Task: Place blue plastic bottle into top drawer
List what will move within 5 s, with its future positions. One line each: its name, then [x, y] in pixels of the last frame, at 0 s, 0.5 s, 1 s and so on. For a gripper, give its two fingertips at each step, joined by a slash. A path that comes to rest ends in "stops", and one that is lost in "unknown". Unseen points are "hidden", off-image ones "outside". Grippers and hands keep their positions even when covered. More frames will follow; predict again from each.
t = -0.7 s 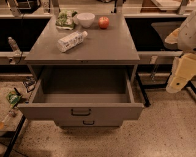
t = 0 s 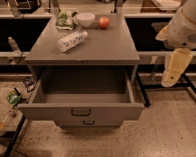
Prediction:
robot gripper: [167, 85]/[157, 38] [157, 76]/[145, 32] [146, 63]/[131, 23] [130, 51]/[113, 15] [110, 47]/[89, 16] [103, 48]/[81, 21] [96, 49]/[73, 25] [87, 48]/[63, 29] [81, 48]/[58, 31] [77, 47]/[57, 33] [75, 45]/[61, 37]

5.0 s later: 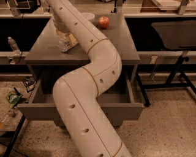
clear plastic bottle with blue and white label: [71, 41] [79, 44] [87, 47] [92, 53] [92, 64] [92, 75] [93, 86] [96, 87] [96, 82] [93, 81] [84, 93]
robot gripper: [75, 45]/[61, 37] [81, 48]/[69, 39] [86, 51]/[78, 42] [90, 57]/[84, 47] [89, 68]/[85, 57] [88, 80]/[85, 68] [88, 91]/[87, 79] [90, 92]/[89, 81] [92, 88]/[91, 76] [95, 82]/[93, 67] [99, 79]/[96, 57]

